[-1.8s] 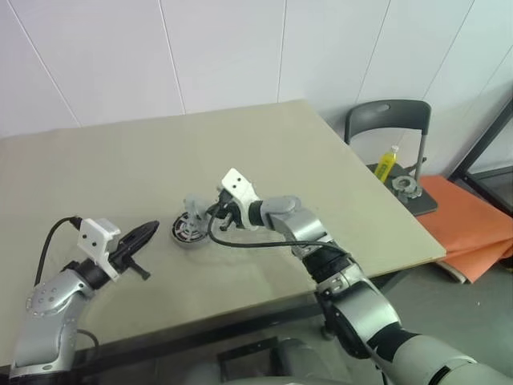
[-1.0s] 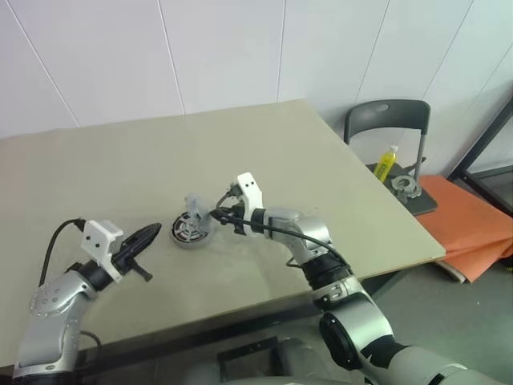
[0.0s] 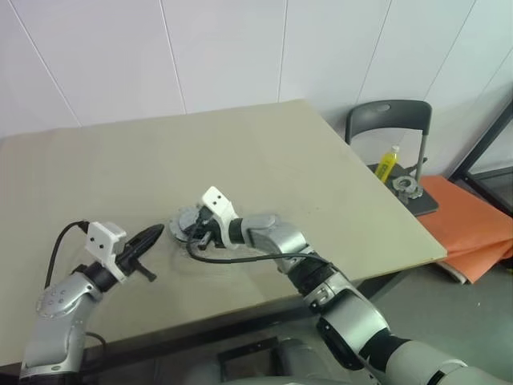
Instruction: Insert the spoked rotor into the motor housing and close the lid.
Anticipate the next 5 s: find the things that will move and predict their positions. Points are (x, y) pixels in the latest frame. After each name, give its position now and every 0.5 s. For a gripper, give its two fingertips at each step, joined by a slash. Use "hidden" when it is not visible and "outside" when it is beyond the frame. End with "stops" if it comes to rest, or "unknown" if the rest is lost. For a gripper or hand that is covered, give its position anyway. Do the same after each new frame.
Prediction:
right gripper: (184, 226)/(186, 231) (187, 217)/(188, 222) (197, 202)/(200, 207) (195, 217)/(196, 223) (197, 221)/(198, 226) (188, 219)/(189, 223) (187, 229)/(188, 233) (188, 232)/(189, 236) (188, 232)/(189, 235) (183, 234)/(184, 237) (181, 236)/(181, 240)

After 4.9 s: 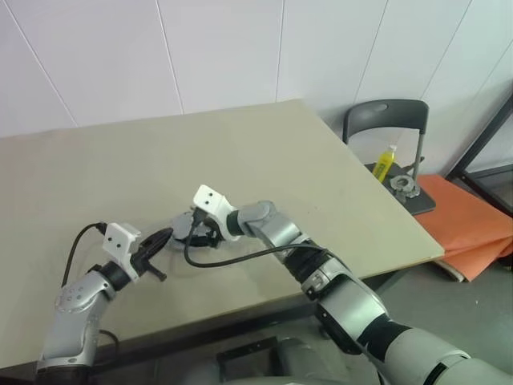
gray round housing lid: (190, 229) (193, 224) (195, 219) (196, 216) (190, 217) (197, 218) (198, 220) (202, 225) (203, 231) (203, 237) (206, 238)
gray round motor housing: (192, 232) (194, 228) (196, 224) (197, 221) (193, 221) (198, 222) (199, 224) (203, 228) (204, 234) (204, 240) (206, 242)
left gripper: (171, 228)/(173, 230) (164, 225)/(167, 228) (158, 223)/(161, 225) (153, 220)/(156, 223) (154, 220)/(156, 222) (155, 220)/(157, 223) (156, 222)/(158, 225) (159, 224)/(162, 226) (166, 223)/(168, 225) (172, 222)/(174, 225) (189, 224)/(191, 227)
right gripper: (180, 237)/(180, 241) (185, 232)/(186, 236) (190, 227)/(191, 231) (193, 224)/(194, 228) (188, 225)/(189, 229) (192, 226)/(192, 230) (192, 227)/(193, 231) (196, 230)/(197, 234) (199, 236)/(199, 240) (201, 242)/(202, 246) (203, 243)/(204, 247)

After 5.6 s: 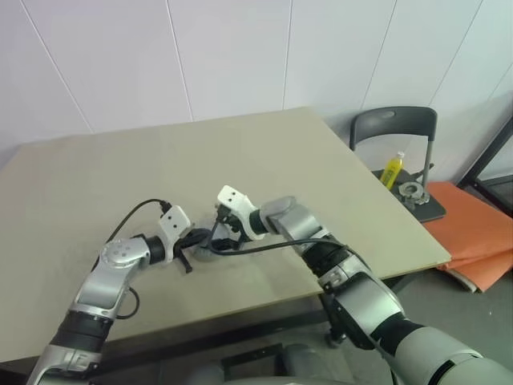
gray round housing lid: (210, 237) (206, 239) (204, 241) (203, 242) (200, 242) (197, 242) (193, 240) (192, 234) (191, 204) (190, 185) (189, 187)
gray round motor housing: (210, 242) (206, 244) (204, 245) (203, 245) (201, 246) (197, 246) (194, 244) (193, 238) (192, 208) (191, 189) (190, 191)
left gripper: (208, 230)/(210, 233) (208, 233)/(209, 236) (205, 235)/(206, 237) (203, 234)/(204, 236) (202, 233)/(204, 236) (201, 230)/(202, 233) (195, 222)/(197, 225) (176, 213)/(177, 216) (154, 203)/(156, 206) (145, 187)/(149, 201) (154, 181)/(157, 203)
right gripper: (208, 242)/(208, 246) (208, 236)/(208, 239) (211, 239)/(212, 242) (205, 241)/(209, 245) (202, 237)/(212, 245) (203, 236)/(212, 244) (204, 234)/(211, 240) (204, 227)/(210, 233) (204, 200)/(209, 208) (204, 184)/(208, 192) (203, 185)/(208, 194)

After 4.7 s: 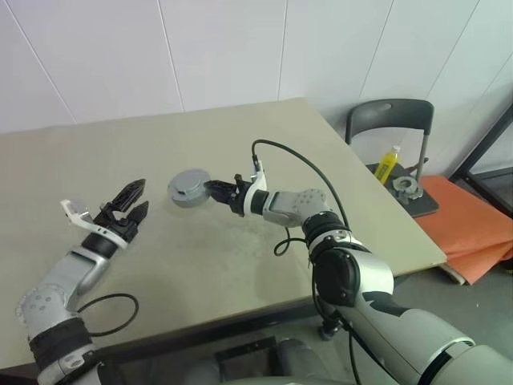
gray round housing lid: (190, 185) (189, 188) (187, 191) (180, 193) (166, 196) (152, 198) (111, 205) (82, 217) (82, 226) (92, 225) (87, 227)
gray round motor housing: (191, 189) (189, 192) (188, 195) (181, 197) (167, 200) (153, 202) (112, 209) (83, 221) (83, 229) (92, 228) (87, 230)
left gripper: (144, 179)/(148, 201) (161, 183)/(163, 203) (178, 187)/(178, 205) (175, 188)/(174, 203) (158, 190)/(158, 204) (142, 192)/(143, 205) (105, 199)/(109, 209) (79, 210)/(87, 217) (83, 216)/(101, 222) (110, 211)/(154, 217) (159, 195)/(191, 201)
right gripper: (204, 184)/(208, 192) (202, 186)/(207, 195) (201, 188)/(206, 197) (202, 190)/(204, 201) (210, 190)/(203, 205) (217, 189)/(202, 209) (214, 192)/(201, 216) (209, 195)/(198, 221) (210, 195)/(199, 220) (214, 193)/(201, 216) (225, 184)/(208, 203)

